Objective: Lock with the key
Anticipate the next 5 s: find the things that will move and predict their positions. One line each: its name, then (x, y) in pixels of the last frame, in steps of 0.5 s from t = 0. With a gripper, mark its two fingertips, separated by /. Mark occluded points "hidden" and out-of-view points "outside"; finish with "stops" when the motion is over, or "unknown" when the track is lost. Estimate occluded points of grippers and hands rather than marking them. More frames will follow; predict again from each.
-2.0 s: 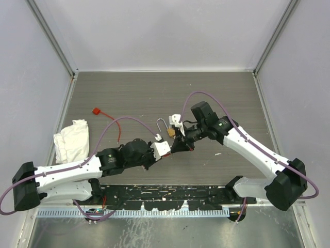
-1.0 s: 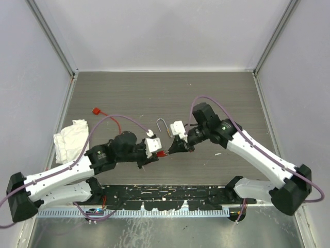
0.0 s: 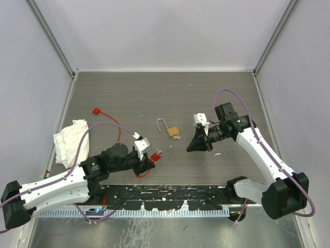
red cable padlock: (149, 165) (148, 162) (147, 160) (149, 161) (148, 160) (148, 161) (147, 162) (149, 160) (152, 159) (156, 160) (159, 159)
small silver key: (159, 152) (157, 150) (156, 148) (157, 148) (156, 148) (156, 149) (156, 150) (158, 149) (163, 150) (169, 152) (173, 152)
robot's left gripper: (154, 164)/(155, 165) (152, 160)/(152, 160) (153, 159)/(154, 160) (155, 160)/(156, 161) (154, 160)/(155, 160) (154, 161)/(154, 161) (153, 161)/(153, 161) (155, 160)/(155, 161) (155, 158)/(155, 159) (161, 160)/(162, 161) (164, 160)/(165, 161)
robot's right gripper: (187, 150)/(187, 150) (189, 148)/(189, 148) (190, 147)/(190, 147) (190, 150)/(190, 150) (190, 150)/(190, 150) (190, 151)/(190, 150) (191, 150)/(191, 150) (191, 148)/(191, 148) (190, 145)/(190, 145) (179, 155)/(174, 142) (175, 155)/(172, 146)

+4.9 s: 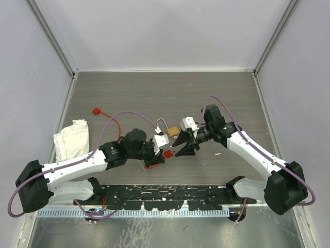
red cable padlock: (159, 159) (159, 159) (159, 159) (159, 160) (159, 160) (159, 161) (160, 163) (158, 165) (157, 165) stops
small silver key: (173, 152) (173, 152) (173, 152) (174, 154) (174, 154) (174, 155) (174, 156) (173, 157) hidden (171, 158) (171, 159)
robot's left gripper: (164, 160)/(165, 161) (165, 160)/(165, 161) (165, 160)/(165, 161) (165, 161)/(165, 162) (165, 161)/(165, 162) (165, 162)/(165, 162) (165, 164)/(165, 165) (163, 167)/(163, 167) (159, 164)/(159, 165) stops
robot's right gripper: (175, 155)/(172, 146) (173, 155)/(171, 150) (174, 156)/(172, 151) (174, 156)/(172, 152) (174, 156)/(173, 152) (174, 155)/(173, 153) (173, 155)/(173, 154) (172, 156)/(172, 156) (170, 160)/(170, 160) (170, 158)/(170, 157) (170, 158)/(170, 157)

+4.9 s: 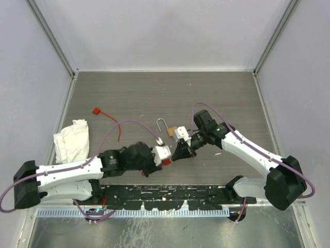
red cable padlock: (157, 166) (152, 165) hidden hidden (154, 146) (164, 122) (175, 106) (179, 102) stops
small silver key: (172, 160) (168, 157) (172, 158) (177, 151) (185, 136) (186, 118) (186, 103) (187, 99) stops
robot's left gripper: (161, 166)/(161, 167) (158, 167)/(158, 168) (159, 163)/(160, 164) (153, 167)/(153, 168) (159, 145)/(159, 146) (177, 105)/(178, 105) (180, 101)/(182, 100) (167, 100)/(177, 97) (151, 104)/(165, 107) (154, 125)/(170, 128) (151, 127)/(167, 128)
robot's right gripper: (172, 160)/(172, 160) (170, 160)/(170, 160) (173, 158)/(173, 158) (177, 155)/(177, 155) (186, 134)/(186, 134) (184, 109)/(185, 109) (187, 99)/(187, 99) (190, 99)/(196, 97) (189, 110)/(196, 98) (188, 116)/(194, 105) (185, 121)/(191, 110)

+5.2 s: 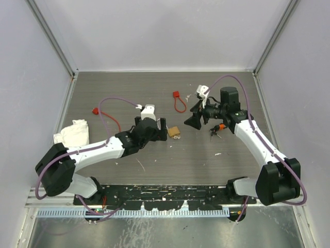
robot's left gripper: (150, 130)/(167, 131) (143, 138)/(159, 139) (135, 143)/(150, 144) (134, 144)/(150, 144) (134, 145)/(149, 145) (134, 145)/(150, 145) (145, 144)/(159, 145) (157, 135)/(173, 135) (159, 133)/(174, 131) (164, 130)/(174, 129) (168, 129)/(169, 129)
robot's right gripper: (185, 122)/(190, 110) (172, 124)/(180, 115) (163, 116)/(168, 113) (163, 123)/(168, 120) (165, 125)/(168, 123) (167, 124)/(167, 124) (172, 118)/(172, 118) (168, 120)/(168, 120) stops

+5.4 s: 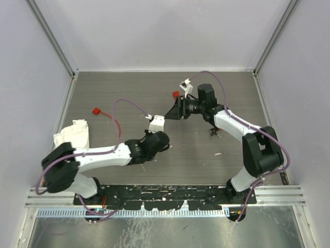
brass padlock: hidden (161, 149) (165, 157) (167, 155) (167, 151) (167, 147) (168, 144) (169, 142) (170, 141) (169, 140) (171, 143)
robot's left gripper: (157, 138)/(159, 138) (156, 153)/(158, 154) (161, 161)/(162, 163) (164, 156)/(165, 158) (165, 153)/(166, 155) (158, 142)/(168, 159) (163, 138)/(169, 155) (170, 141)/(173, 153) (173, 141)/(175, 149) (173, 141)/(175, 147) (167, 141)/(169, 150)
robot's right gripper: (165, 117)/(169, 116) (178, 133)/(177, 115) (180, 153)/(174, 136) (179, 155)/(174, 144) (176, 148)/(176, 147) (177, 142)/(177, 141) (180, 140)/(179, 139) (181, 139)/(180, 138) (179, 137)/(179, 136) (179, 136)/(179, 135) (181, 139)/(181, 138)

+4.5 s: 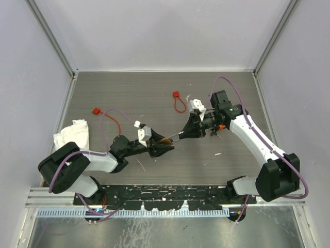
brass padlock: (169, 139) (172, 143) (172, 144) (174, 145) (173, 150) (174, 149) (177, 149) (180, 149) (182, 149) (183, 150) (183, 152)
robot's left gripper: (173, 141)/(174, 147) (167, 142)/(169, 151) (169, 146)/(171, 153) (172, 149)/(172, 151) (171, 153)/(171, 155) (172, 151)/(173, 153) (172, 145)/(176, 156) (174, 143)/(178, 155) (178, 149)/(180, 156) (180, 154)/(180, 157) (179, 157)/(180, 159)
robot's right gripper: (179, 136)/(179, 135) (181, 139)/(181, 138) (181, 140)/(181, 139) (181, 143)/(180, 140) (186, 147)/(183, 134) (184, 143)/(184, 141) (186, 142)/(185, 142) (188, 144)/(188, 143) (188, 145)/(188, 144) (188, 144)/(188, 144) (187, 147)/(187, 146)

